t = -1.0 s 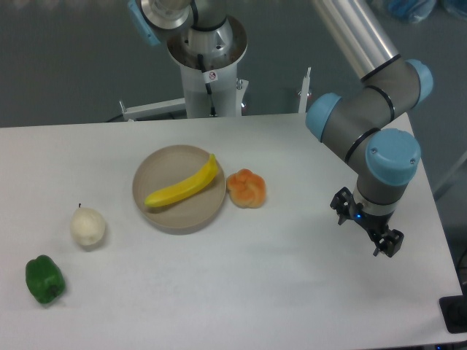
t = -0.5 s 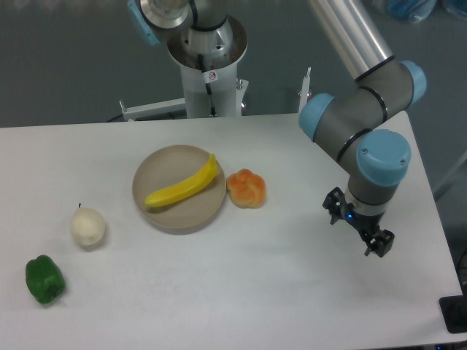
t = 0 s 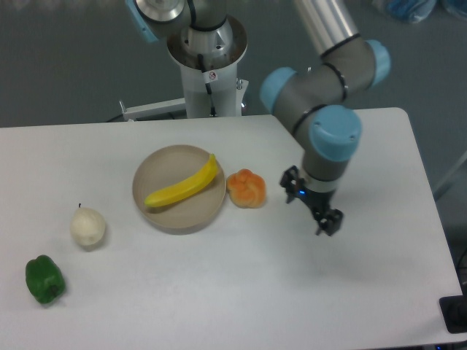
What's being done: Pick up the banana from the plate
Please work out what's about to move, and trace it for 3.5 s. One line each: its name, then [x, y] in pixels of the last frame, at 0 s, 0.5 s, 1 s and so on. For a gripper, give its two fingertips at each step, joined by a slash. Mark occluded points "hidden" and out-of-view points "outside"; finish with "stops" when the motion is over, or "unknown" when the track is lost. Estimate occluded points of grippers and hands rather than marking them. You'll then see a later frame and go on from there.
yellow banana: [185, 187] [185, 187] [185, 187] [186, 186] [193, 187] [234, 196] [298, 211] [362, 227]
gripper: [322, 231]/[294, 202] [234, 218]/[208, 190] [188, 207]/[166, 180] [177, 214]/[158, 190] [168, 202]/[168, 202] [213, 213]/[213, 213] [308, 251]/[308, 251] [353, 247]/[353, 247]

